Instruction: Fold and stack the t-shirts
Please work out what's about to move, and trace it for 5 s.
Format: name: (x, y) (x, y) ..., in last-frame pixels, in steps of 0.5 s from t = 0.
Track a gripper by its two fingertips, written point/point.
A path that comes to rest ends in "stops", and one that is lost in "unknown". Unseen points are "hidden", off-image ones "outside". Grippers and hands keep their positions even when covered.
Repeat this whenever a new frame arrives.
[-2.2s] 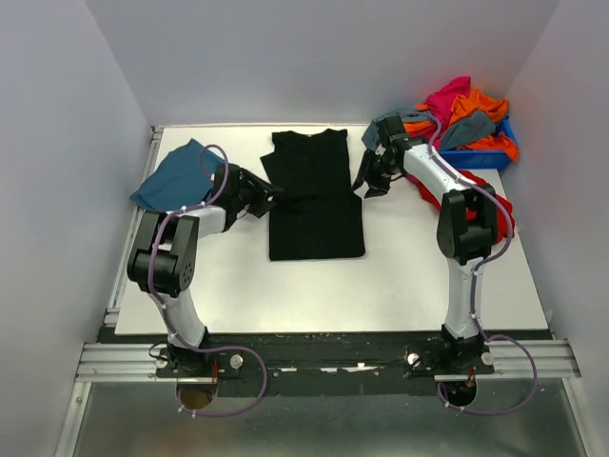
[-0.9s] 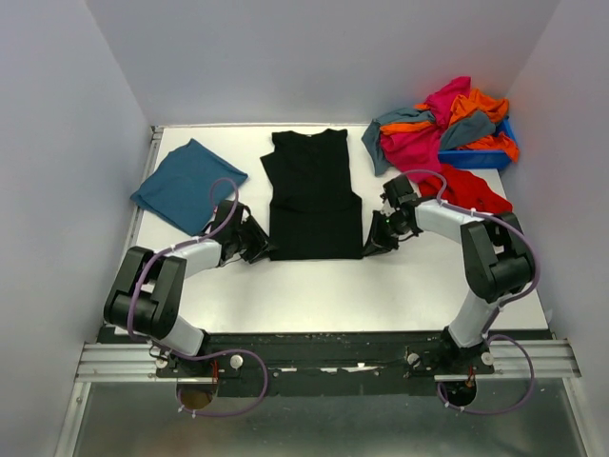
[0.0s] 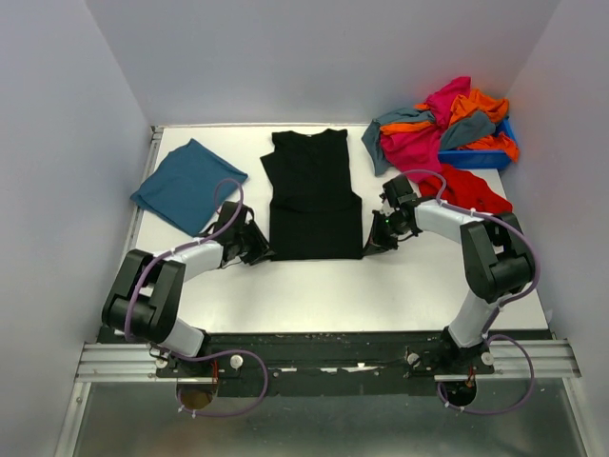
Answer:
black t-shirt: (313, 194) (312, 191) (305, 217) (299, 232) (298, 234) (298, 234) (306, 230) (317, 237) (320, 229) (320, 214) (319, 203)
robot's left gripper: (270, 256)/(275, 252) (272, 239)/(272, 239) (274, 271)/(274, 271) (266, 300)/(266, 300) (264, 307)/(264, 307) (265, 305)/(265, 305) (285, 279)/(285, 279) (282, 303)/(282, 303) (280, 281)/(280, 281) (271, 211)/(271, 211) (265, 182)/(265, 182)
robot's right gripper: (363, 253)/(363, 253) (363, 234)/(363, 234) (376, 257)/(376, 257) (363, 283)/(374, 286) (355, 289)/(363, 291) (355, 290)/(355, 290) (382, 277)/(382, 277) (385, 295)/(385, 295) (385, 264)/(385, 264) (378, 200)/(378, 200) (362, 162)/(362, 162)

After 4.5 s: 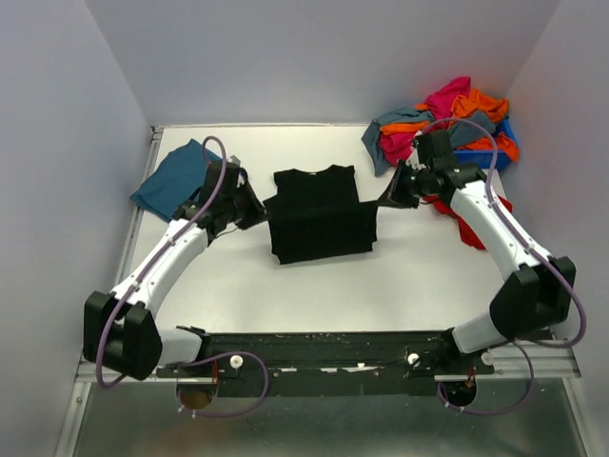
black t-shirt: (320, 214) (319, 203) (319, 196) (319, 196) (319, 198) (320, 232) (323, 243) (324, 241) (324, 240) stops
robot's left gripper: (270, 215)/(270, 215) (265, 182)/(265, 182) (262, 172)/(280, 160) (269, 176)/(280, 169) (270, 180)/(278, 175) (275, 214)/(284, 210) (271, 208)/(283, 204) (267, 212)/(284, 207) (268, 219)/(283, 214) (278, 212)/(285, 210) (280, 208)/(286, 205)
robot's right gripper: (379, 203)/(379, 203) (362, 165)/(362, 165) (352, 155)/(369, 167) (350, 170)/(362, 176) (354, 186)/(360, 189) (360, 229)/(365, 231) (360, 225)/(373, 231) (356, 217)/(371, 223) (356, 215)/(368, 220) (352, 209)/(368, 216) (352, 203)/(367, 209)

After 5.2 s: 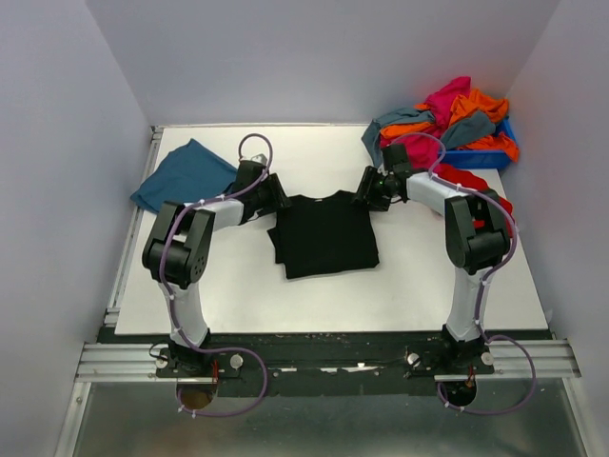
folded teal-blue t-shirt: (188, 187) (188, 187) (188, 187) (189, 188) (190, 194) (191, 195) (191, 195) (192, 198) (194, 203) (199, 206) (199, 206)
robot's left gripper: (276, 207)/(289, 202) (230, 173)/(247, 167) (227, 181)/(240, 179) (235, 182)/(235, 182) (236, 213)/(236, 213) (234, 238)/(235, 237) (231, 196)/(246, 192) (238, 203)/(242, 202) (236, 221)/(236, 221) (242, 226)/(250, 224) (256, 214)/(281, 209)

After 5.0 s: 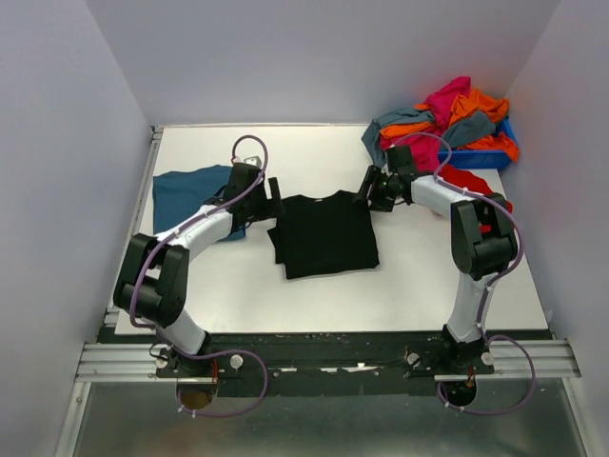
black t-shirt: (325, 234) (325, 234) (325, 234) (325, 233) (324, 234) (321, 235) (311, 233) (274, 226) (226, 218) (202, 216) (188, 214)
robot's left gripper: (258, 214)/(283, 209) (271, 213)/(289, 209) (277, 206)/(289, 202) (290, 201)/(293, 200) (291, 201)/(291, 201) (285, 200)/(285, 200) (277, 196)/(277, 196) (227, 194)/(227, 194) (152, 189)/(152, 189) (126, 192)/(126, 192) (126, 191)/(126, 191)
robot's right gripper: (355, 201)/(370, 208) (357, 201)/(370, 207) (356, 201)/(367, 206) (354, 201)/(363, 205) (358, 203)/(358, 203) (357, 200)/(357, 200) (353, 203)/(353, 203) (317, 203)/(317, 203) (258, 197)/(258, 197) (233, 188)/(233, 188) (227, 190)/(227, 190)

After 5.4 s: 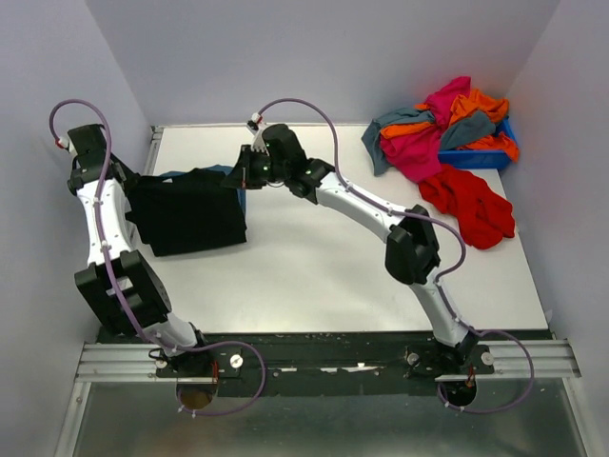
black t-shirt: (187, 212) (189, 208) (193, 203) stops
robot's left gripper: (128, 185)/(128, 185) (135, 174)/(135, 174) (150, 173)/(150, 173) (131, 158)/(151, 140) (165, 177)/(165, 177) (174, 180)/(174, 180) (212, 149)/(212, 149) (232, 177)/(232, 177) (213, 171)/(213, 171) (226, 217)/(226, 217) (221, 210)/(221, 210)
robot's right gripper: (224, 185)/(224, 185) (231, 177)/(231, 177) (237, 171)/(242, 173) (262, 170)/(269, 174) (276, 196)/(276, 196) (281, 203)/(281, 203) (289, 202)/(289, 202) (296, 198)/(296, 198) stops

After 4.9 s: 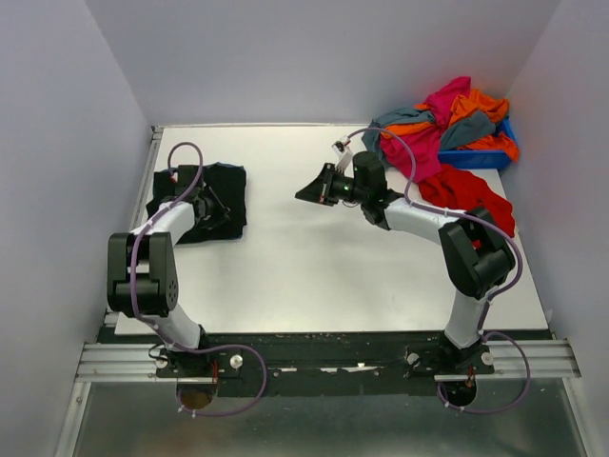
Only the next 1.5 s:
robot's left gripper: (228, 217)/(228, 217) (209, 215)/(209, 215) (204, 222)/(204, 222) (246, 212)/(263, 204)
robot's right gripper: (297, 196)/(297, 196) (296, 196)/(296, 196) (298, 194)/(298, 194) (337, 197)/(352, 203)

